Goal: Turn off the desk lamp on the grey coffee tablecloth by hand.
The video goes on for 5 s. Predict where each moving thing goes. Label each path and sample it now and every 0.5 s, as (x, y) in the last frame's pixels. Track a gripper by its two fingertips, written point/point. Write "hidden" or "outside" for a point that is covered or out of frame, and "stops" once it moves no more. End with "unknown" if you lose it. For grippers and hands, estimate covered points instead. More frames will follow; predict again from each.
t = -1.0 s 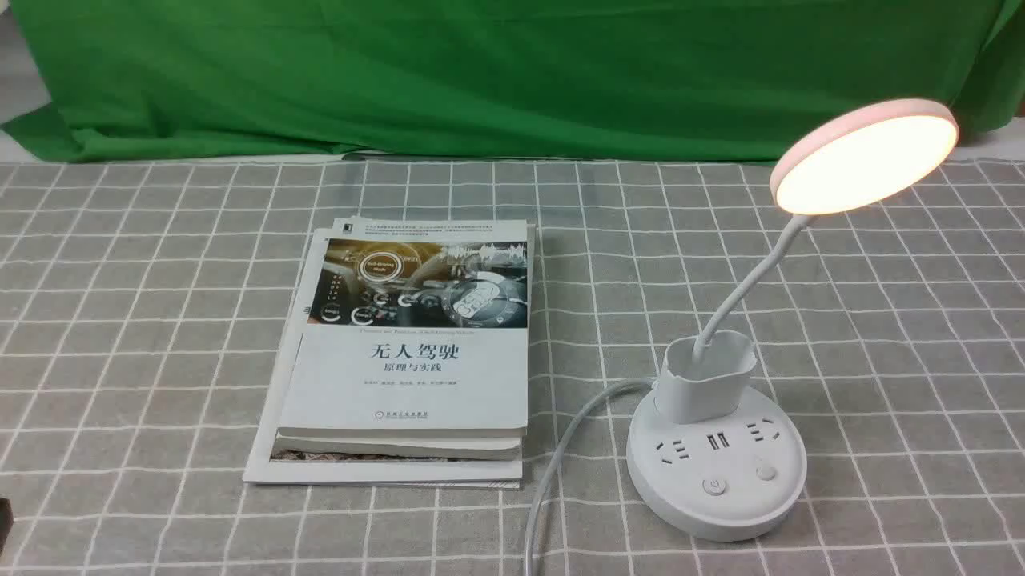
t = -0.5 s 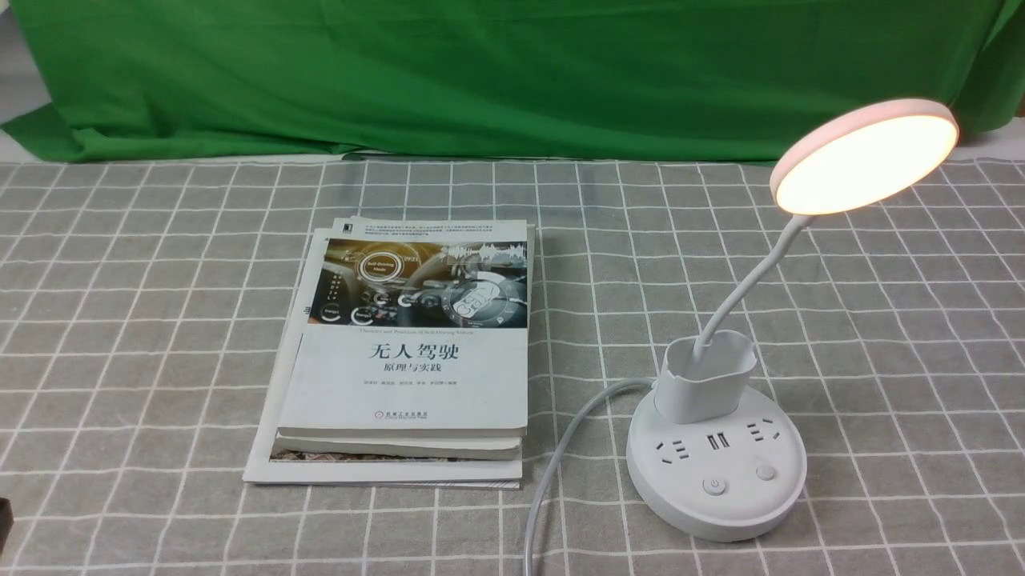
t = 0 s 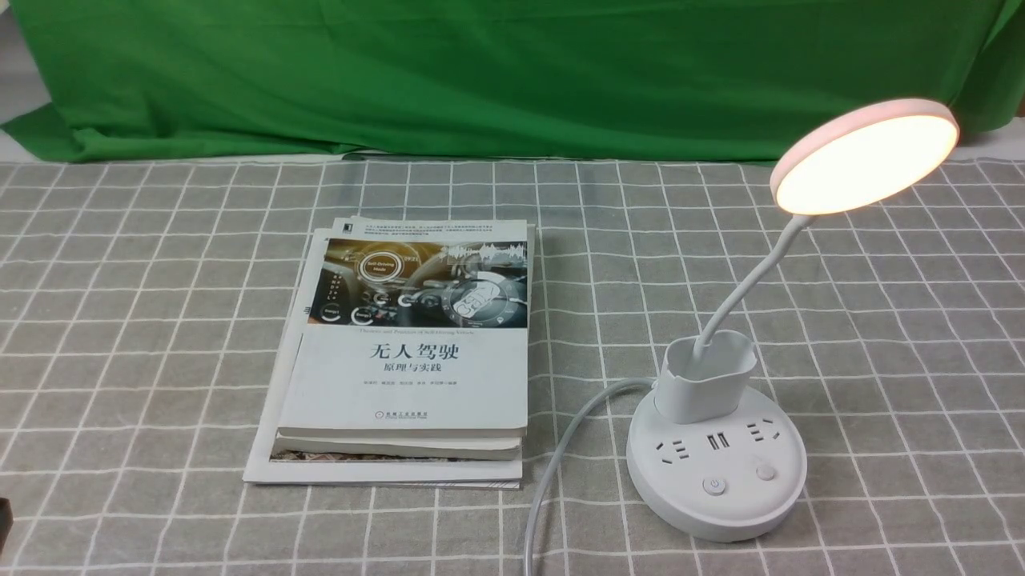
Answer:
robot's right gripper: outside outside outside (1004, 480)/(1009, 481) (1008, 460)/(1014, 461) (848, 466)/(852, 466) (740, 453)/(744, 452) (756, 459)/(760, 458) (753, 454)/(757, 453) (761, 459)/(765, 458) (765, 467)/(769, 466)

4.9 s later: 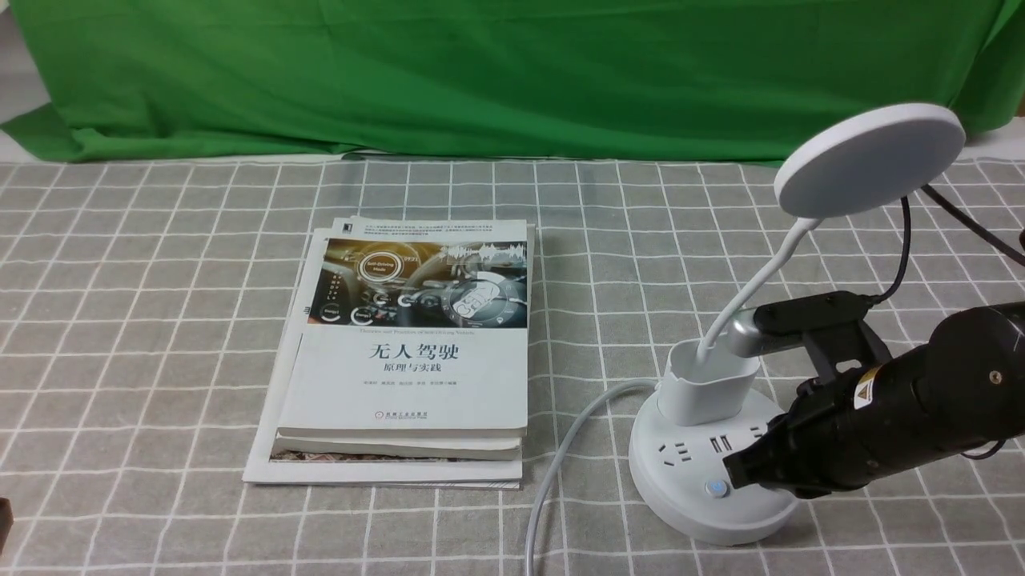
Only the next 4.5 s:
robot's right gripper: (762, 472)/(767, 470) (771, 449)/(775, 448) (765, 459)/(770, 458) (1011, 376)/(1017, 375) outside outside outside outside stops

